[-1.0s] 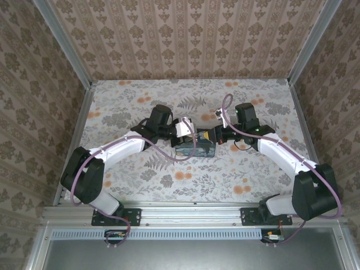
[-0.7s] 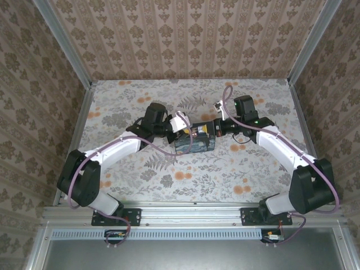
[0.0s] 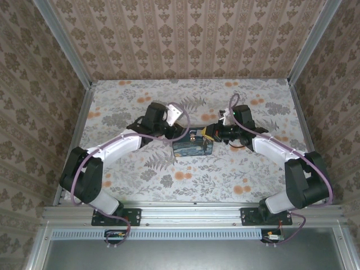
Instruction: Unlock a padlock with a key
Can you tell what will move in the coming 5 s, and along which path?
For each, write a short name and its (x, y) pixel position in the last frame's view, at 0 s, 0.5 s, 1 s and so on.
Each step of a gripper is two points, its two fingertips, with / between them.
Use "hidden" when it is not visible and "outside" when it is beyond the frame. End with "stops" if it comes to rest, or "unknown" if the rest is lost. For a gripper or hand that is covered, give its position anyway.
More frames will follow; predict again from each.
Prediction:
blue painted tin box: (192, 142) (188, 144) (184, 145) (182, 147) (183, 146) (183, 146) (183, 146) (183, 146) (181, 144) (180, 143) (178, 142)
small metal padlock: (202, 133) (194, 134) (186, 135) (186, 132) (210, 124) (222, 140) hidden hidden hidden hidden hidden
small keys on a ring: (205, 141) (198, 141) (191, 141) (193, 138) (217, 130) (228, 149) (228, 149) (228, 149) hidden hidden hidden
robot's left gripper: (177, 123)/(182, 127) (171, 124)/(177, 126) (173, 123)/(178, 125) (171, 124)/(176, 125) (157, 116)/(166, 117) (147, 142)/(157, 142) (145, 146)/(155, 145) (144, 145)/(153, 144) (144, 145)/(153, 144) (145, 134)/(154, 133) (123, 123)/(139, 117)
robot's right gripper: (202, 131)/(203, 131) (196, 131)/(197, 131) (188, 134)/(189, 134) (186, 132)/(187, 132) (220, 123)/(220, 123) (229, 133)/(236, 137) (192, 143)/(205, 132) (187, 149)/(195, 133) (185, 147)/(193, 137) (179, 137)/(187, 142) (188, 137)/(205, 138)

